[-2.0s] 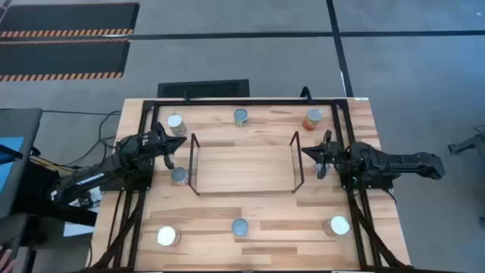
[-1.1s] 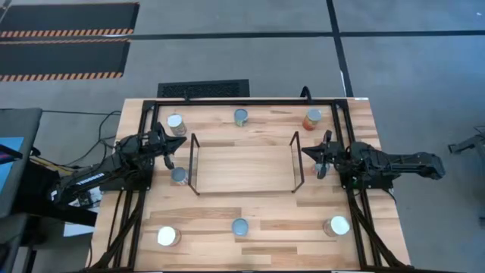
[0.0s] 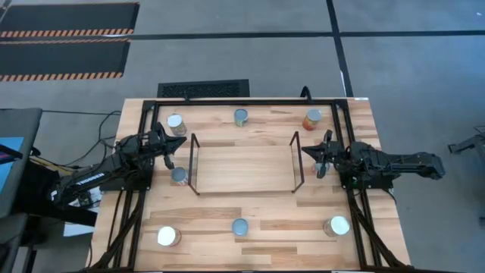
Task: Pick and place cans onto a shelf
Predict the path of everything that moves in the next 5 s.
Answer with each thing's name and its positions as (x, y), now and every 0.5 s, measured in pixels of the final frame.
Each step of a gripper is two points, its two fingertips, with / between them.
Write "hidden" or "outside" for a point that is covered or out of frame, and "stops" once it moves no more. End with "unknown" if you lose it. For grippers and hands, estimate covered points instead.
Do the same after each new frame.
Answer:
robot's right gripper: (302, 147)/(302, 145) (305, 136)/(306, 135) (306, 135)/(307, 133) (314, 115)/(315, 115) (313, 110)/(314, 109) (313, 109)/(314, 108) (314, 114)/(320, 111) (313, 119)/(316, 113) (311, 116)/(314, 111) (310, 121)/(314, 111) (311, 117)/(312, 114)

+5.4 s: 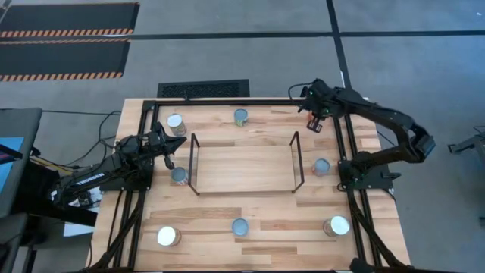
orange labeled can: (313, 113) (310, 96) (280, 120) (276, 139) (274, 151) (275, 150) stops
robot's right gripper: (315, 112)/(315, 112) (312, 95)/(312, 95) (283, 121)/(283, 121) (274, 147)/(274, 147) (275, 149)/(276, 148) (276, 150)/(276, 150) (274, 152)/(276, 149) (265, 147)/(266, 143) (265, 158)/(265, 157) (267, 151)/(267, 150) (269, 151)/(269, 150)

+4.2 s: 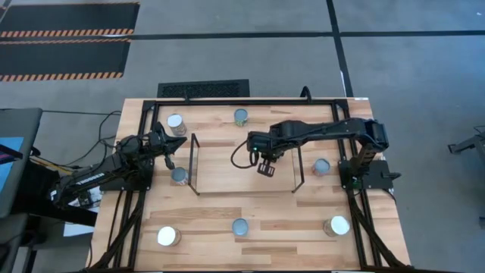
tall can with pale label: (177, 125) (177, 125) (177, 125) (177, 125) (177, 125) (177, 125) (177, 125) (177, 125) (177, 125) (176, 123) (174, 109)
robot's left gripper: (187, 139)/(187, 139) (187, 139)/(187, 139) (187, 139)/(187, 139) (183, 131)/(183, 131) (178, 116)/(178, 116) (178, 121)/(178, 121) (175, 126)/(177, 129) (174, 121)/(176, 126) (174, 119)/(177, 125) (175, 119)/(176, 122) (172, 113)/(172, 113)
robot's right gripper: (265, 156)/(265, 155) (269, 150)/(269, 150) (266, 147)/(266, 147) (276, 124)/(276, 124) (292, 109)/(292, 109) (294, 116)/(294, 116) (302, 115)/(302, 115) stops

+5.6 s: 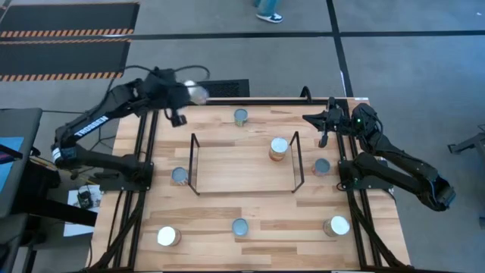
tall can with pale label: (196, 93) (221, 116) (247, 140) (258, 150) stops
robot's left gripper: (190, 98)/(190, 98) (230, 134)/(230, 134) (249, 149)/(249, 149) (252, 151)/(252, 151) (251, 154)/(251, 154) (254, 153)/(254, 153) (255, 151)/(254, 153) (245, 133)/(245, 133) (209, 126)/(209, 126) (197, 137)/(197, 137) (188, 138)/(188, 138)
robot's right gripper: (303, 116)/(303, 116) (303, 116)/(303, 116) (303, 116)/(303, 116) (302, 117)/(302, 117) (302, 117)/(302, 117) (302, 117)/(302, 117) (302, 117)/(302, 117) (302, 117)/(302, 117) (300, 118)/(301, 118) (301, 144)/(301, 144) (314, 164)/(314, 164)

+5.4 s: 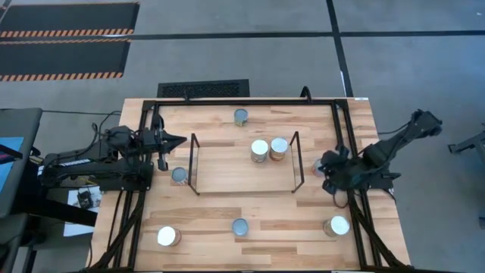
small pink can with blue lid: (321, 168) hidden hidden hidden hidden hidden (270, 96) hidden hidden hidden hidden
robot's right gripper: (318, 170)/(319, 169) (319, 173)/(324, 166) (319, 171)/(322, 166) (320, 170)/(321, 169) (332, 152)/(333, 152) (319, 108)/(319, 108) (248, 116)/(248, 115) (240, 150)/(240, 150) (238, 155)/(238, 154) stops

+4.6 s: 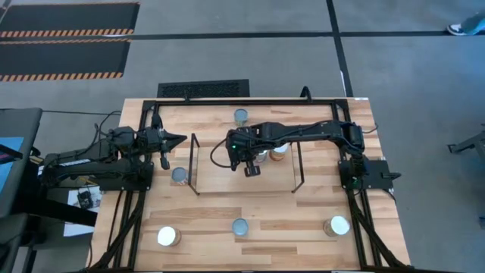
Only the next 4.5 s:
robot's left gripper: (187, 137)/(187, 137) (187, 137)/(187, 137) (187, 137)/(187, 137) (187, 137)/(187, 137) (187, 137)/(187, 137) (187, 138)/(187, 138) (187, 138)/(187, 138) (188, 138)/(188, 138) (198, 132)/(198, 132) (220, 115)/(220, 115)
robot's right gripper: (240, 157)/(240, 156) (237, 157)/(237, 156) (236, 161)/(236, 161) (238, 161)/(238, 159) (239, 161)/(238, 157) (237, 159)/(236, 155) (245, 150)/(245, 149) (256, 150)/(256, 150) (283, 144)/(283, 144) (297, 141)/(297, 141)

